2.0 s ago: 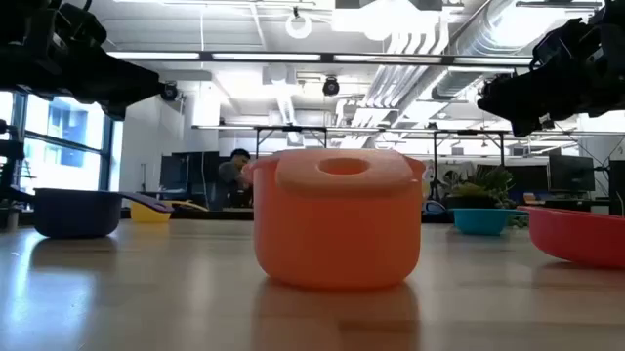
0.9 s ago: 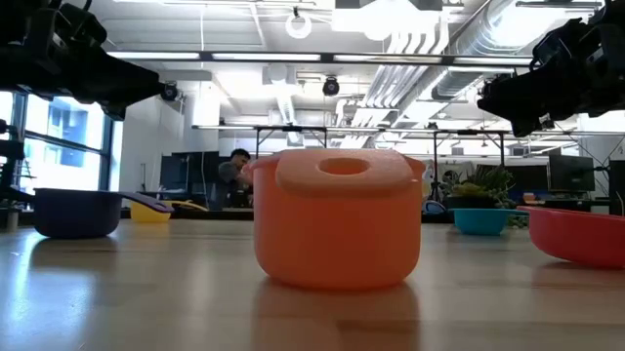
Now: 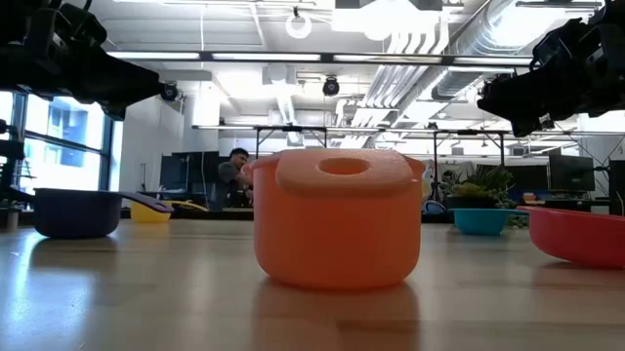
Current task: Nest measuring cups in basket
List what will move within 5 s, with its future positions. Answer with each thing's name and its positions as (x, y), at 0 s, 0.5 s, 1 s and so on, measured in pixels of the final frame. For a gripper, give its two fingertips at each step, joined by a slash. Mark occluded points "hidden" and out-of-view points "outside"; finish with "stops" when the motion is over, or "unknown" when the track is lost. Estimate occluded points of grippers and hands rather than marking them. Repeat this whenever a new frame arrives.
robot's left gripper: (164, 86)/(158, 78) (164, 86)/(158, 78) (164, 86)/(159, 78) (164, 86)/(158, 78) (164, 86)/(158, 78) (164, 86)/(158, 78) (165, 86)/(159, 79) (165, 86)/(160, 79) (168, 78)/(164, 70) (167, 58)/(164, 46) (167, 61)/(165, 47)
robot's right gripper: (487, 96)/(475, 108) (487, 96)/(475, 108) (487, 96)/(475, 108) (485, 92)/(476, 110) (484, 68)/(474, 90) outside outside outside/(416, 12) (364, 75)/(381, 92) (359, 134)/(380, 146) (356, 179)/(377, 187)

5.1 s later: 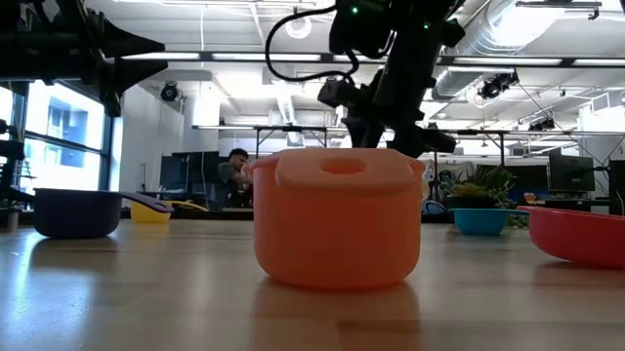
orange measuring cup: (337, 218) (337, 218) (337, 218) (337, 218) (337, 218) (337, 218) (337, 218) (339, 218) (343, 217) (372, 218) (377, 218)
green measuring cup: hidden hidden hidden hidden (329, 120) (351, 52) (344, 54) (340, 81) (355, 109) (373, 131) (379, 128)
robot's right gripper: (356, 186)/(377, 194) (355, 206)/(377, 212) (361, 213)/(370, 215) (367, 213)/(368, 213) (363, 136)/(364, 136) (402, 65)/(402, 65) (409, 106)/(410, 106) (405, 137)/(406, 137) (425, 143)/(426, 143) (434, 155)/(435, 155) (439, 155)/(440, 155)

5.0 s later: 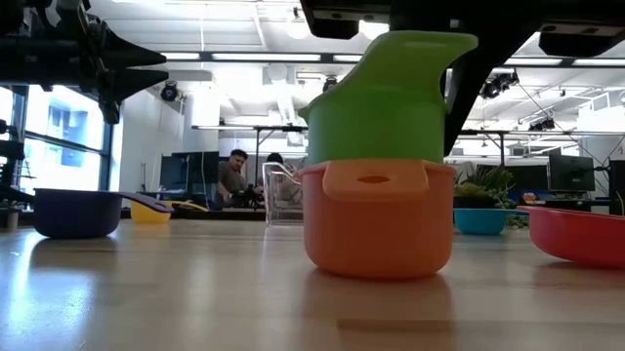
green measuring cup: (379, 128) (382, 181) (384, 204) (385, 206) (381, 205) (374, 203) (367, 202) stops
robot's left gripper: (168, 73)/(166, 59) (168, 73)/(166, 59) (168, 73)/(166, 59) (168, 73)/(166, 59) (168, 73)/(166, 59) (168, 73)/(166, 59) (168, 70)/(165, 55) (150, 7)/outside outside outside outside
robot's right gripper: (439, 155)/(440, 155) (415, 151)/(451, 156) (411, 64)/(458, 73) (452, 170)/(517, 185) (471, 185)/(538, 197) (410, 187)/(462, 198) (391, 141)/(447, 154) (444, 47)/(477, 48) (342, 30)/(362, 38) (344, 7)/(358, 16) outside

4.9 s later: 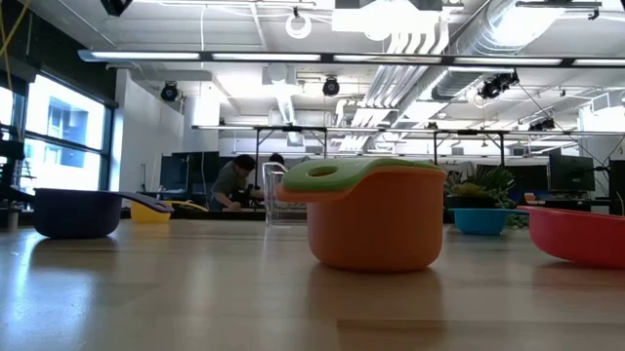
dark purple measuring cup: (84, 212) (84, 212) (84, 212) (84, 212) (84, 212) (84, 212) (84, 212) (85, 212) (86, 213) (107, 195) (164, 112)
robot's left gripper: outside (118, 26)/(110, 8) (88, 41)/(76, 23) (42, 78)/(25, 60) (55, 120)/(35, 108) (71, 148)/(49, 141) (81, 179)/(60, 176) (85, 196)/(66, 197) (77, 215)/(60, 218) (82, 202)/(80, 202) (136, 122)/(133, 122)

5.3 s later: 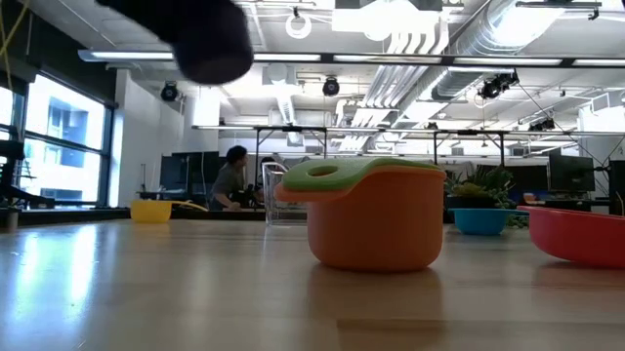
dark purple measuring cup: (208, 40) (211, 102) (214, 165) (220, 177) (267, 107) (315, 37) (332, 57) (347, 79) (357, 105) (360, 147) (362, 190)
robot's left gripper: (181, 38)/(179, 38) (194, 58)/(192, 59) (181, 171)/(179, 171) (178, 192)/(174, 193) (239, 127)/(236, 128) (279, 42)/(277, 43) (289, 86)/(287, 87) (304, 111)/(302, 112) (317, 134)/(315, 135) (317, 134)/(314, 135) (327, 130)/(307, 137)
robot's right gripper: outside outside/(384, 4) (364, 1)/(384, 10) outside/(383, 9) (362, 0)/(382, 10) outside/(382, 9) (360, 6)/(379, 15) stops

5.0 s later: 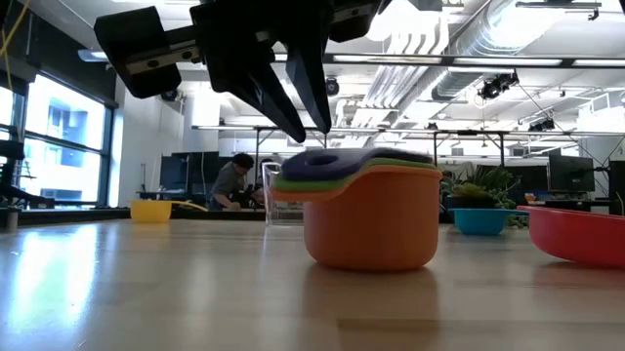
robot's left gripper: (327, 130)/(307, 137) (311, 127)/(293, 131) (299, 40)/(290, 36) (260, 18)/(257, 13) (215, 35)/(217, 31) (197, 66)/(202, 64) (188, 108)/(193, 107) (192, 136)/(196, 134) (170, 152)/(174, 152) (156, 174)/(159, 173) (152, 182)/(154, 182)
robot's right gripper: (359, 6)/(379, 15) (361, 7)/(380, 16) (363, 20)/(379, 28) (374, 16)/(385, 27) (389, 12)/(396, 23) (390, 14)/(396, 25) (390, 21)/(397, 31) (389, 23)/(396, 32) (390, 28)/(398, 36) (387, 27)/(395, 35) (381, 25)/(389, 33)

